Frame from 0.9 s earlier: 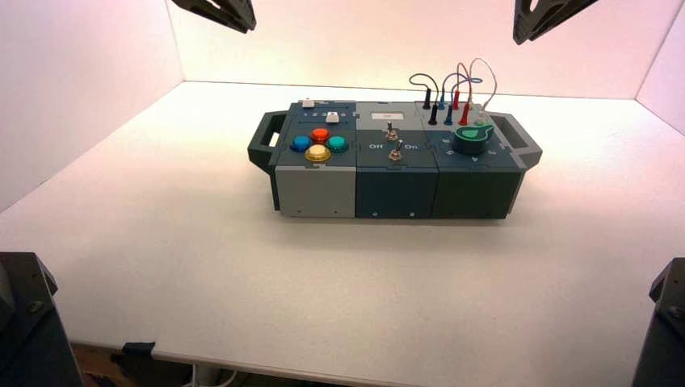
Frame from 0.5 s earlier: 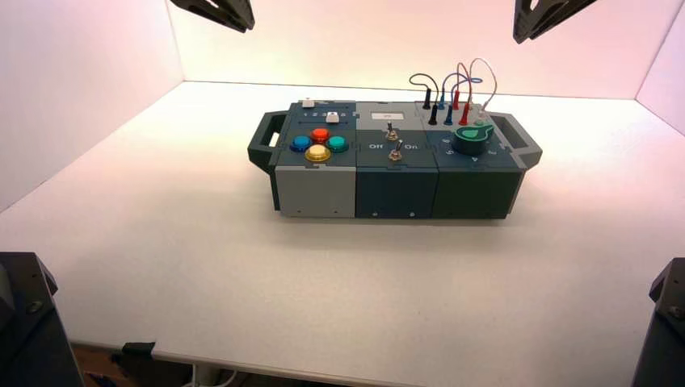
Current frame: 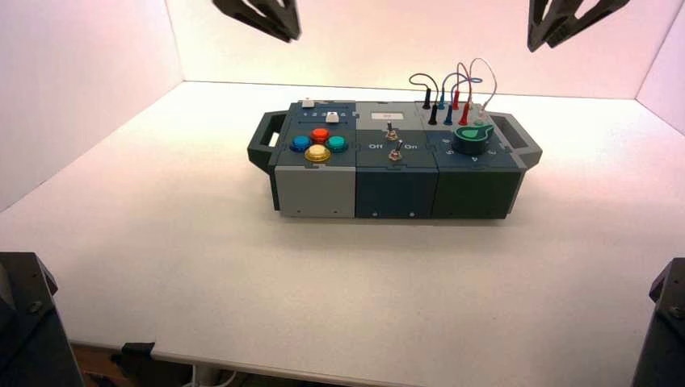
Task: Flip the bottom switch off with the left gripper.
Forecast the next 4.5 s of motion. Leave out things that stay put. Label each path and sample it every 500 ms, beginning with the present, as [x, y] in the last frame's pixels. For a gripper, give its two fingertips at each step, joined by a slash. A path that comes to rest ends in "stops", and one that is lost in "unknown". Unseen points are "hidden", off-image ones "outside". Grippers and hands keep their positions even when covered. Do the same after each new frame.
left gripper: [288, 41]/[298, 38] [315, 46]/[324, 44] [334, 46]/[344, 44] [340, 45]/[350, 43] [363, 68]/[371, 66] [415, 118]/[423, 115] [428, 146]/[433, 144] [411, 149]/[416, 148] [404, 153]/[409, 152] [398, 149]/[404, 148]
right gripper: [532, 51]/[551, 47] [527, 90]/[547, 87] [521, 129]/[541, 126] [512, 135]/[530, 133] [516, 149]/[532, 146] stops

